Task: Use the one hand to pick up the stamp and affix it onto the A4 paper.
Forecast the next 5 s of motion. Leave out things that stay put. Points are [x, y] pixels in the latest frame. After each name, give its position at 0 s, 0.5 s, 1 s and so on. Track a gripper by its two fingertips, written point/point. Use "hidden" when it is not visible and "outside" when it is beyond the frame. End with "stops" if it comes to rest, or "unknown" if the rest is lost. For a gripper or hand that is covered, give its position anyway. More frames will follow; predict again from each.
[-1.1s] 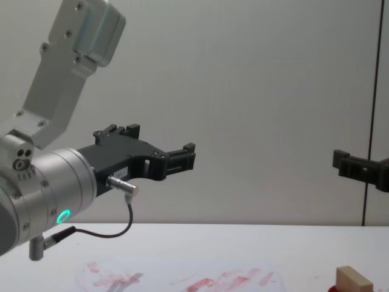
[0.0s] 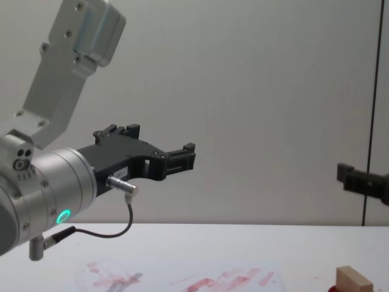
wooden block stamp: [354, 286] [354, 286] [354, 286] [354, 286] [354, 286] [351, 284] [317, 271] [282, 259] [268, 269] [258, 286] [255, 290]
right gripper: [342, 172]/[388, 153] [347, 218]/[388, 197] [351, 264]/[388, 241] [340, 291]/[388, 271] [335, 291]/[370, 280] [344, 282]/[359, 276] [310, 269]/[324, 263] [275, 257]/[290, 250] [260, 268]/[275, 260] [251, 285]/[266, 276] [248, 290]/[263, 281]

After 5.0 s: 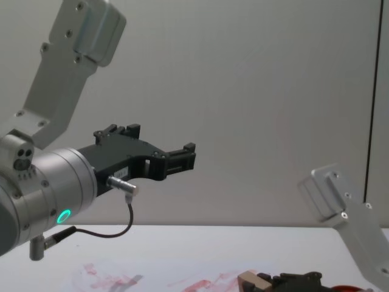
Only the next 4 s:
wooden block stamp: [255, 290] [253, 290] [274, 241] [300, 242] [328, 255] [350, 267] [352, 274] [353, 282] [354, 286]
right gripper: [248, 290]/[263, 281] [246, 291]/[261, 283] [267, 240]/[282, 232] [294, 240]/[308, 233] [321, 254]/[336, 247] [342, 264]/[360, 257] [338, 260]/[369, 247] [334, 256]/[378, 237] [332, 253]/[383, 232]

